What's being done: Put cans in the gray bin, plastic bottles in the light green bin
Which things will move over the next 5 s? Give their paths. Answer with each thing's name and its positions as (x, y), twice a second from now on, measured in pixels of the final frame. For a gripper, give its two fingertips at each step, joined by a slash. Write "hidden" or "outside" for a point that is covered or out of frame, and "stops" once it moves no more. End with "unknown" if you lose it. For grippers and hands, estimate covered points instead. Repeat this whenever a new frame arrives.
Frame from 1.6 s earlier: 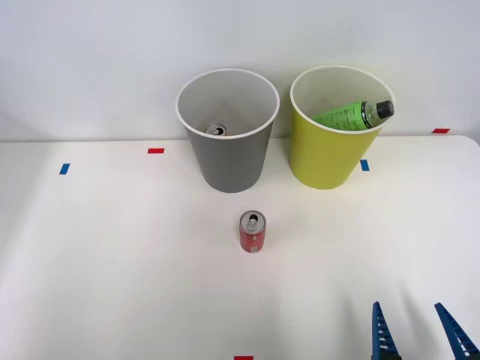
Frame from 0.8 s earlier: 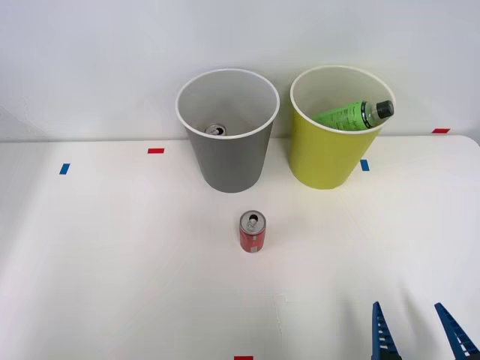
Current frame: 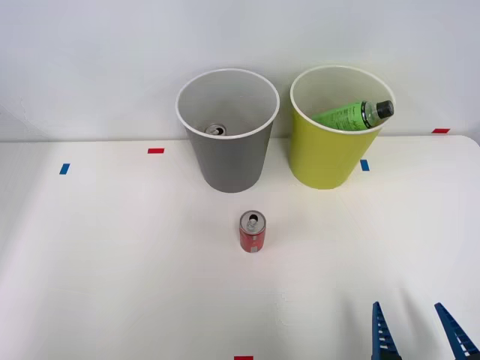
robot's right gripper: (379, 306)/(436, 307) (379, 306)/(436, 307) (379, 314)/(433, 318) (357, 318)/(411, 312) (328, 308)/(383, 293) (293, 282)/(344, 264) (258, 259)/(306, 240) (244, 247)/(291, 229) (230, 238)/(276, 221) (223, 231)/(268, 214) (243, 224)/(255, 219)

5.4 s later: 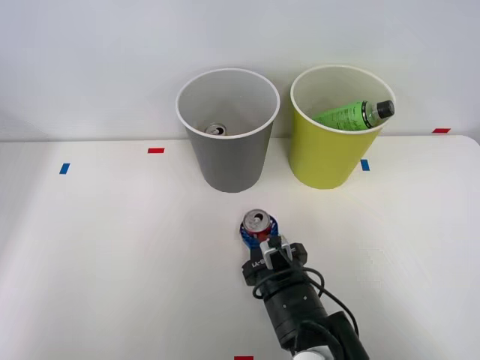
red soda can: (257, 230) (272, 208) (289, 169) (264, 129) (240, 89) (221, 55) (218, 51) hidden hidden hidden hidden
robot's right gripper: (253, 219)/(254, 218) (268, 198)/(269, 198) (287, 151)/(288, 150) (275, 79)/(276, 79) (239, 52)/(240, 52) (213, 37)/(214, 37) (198, 43)/(227, 32) (199, 64)/(246, 38) (236, 96)/(284, 67) (292, 127)/(347, 106) (355, 164)/(418, 156)

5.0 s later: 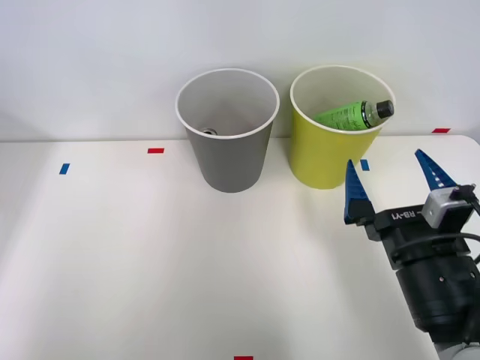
robot's right gripper: (355, 164)/(418, 156) (382, 180)/(451, 177) (399, 197)/(472, 193) (411, 236)/outside (404, 289)/(473, 294) (382, 338)/(450, 340) (364, 358)/(431, 351) outside/(418, 358) outside stops

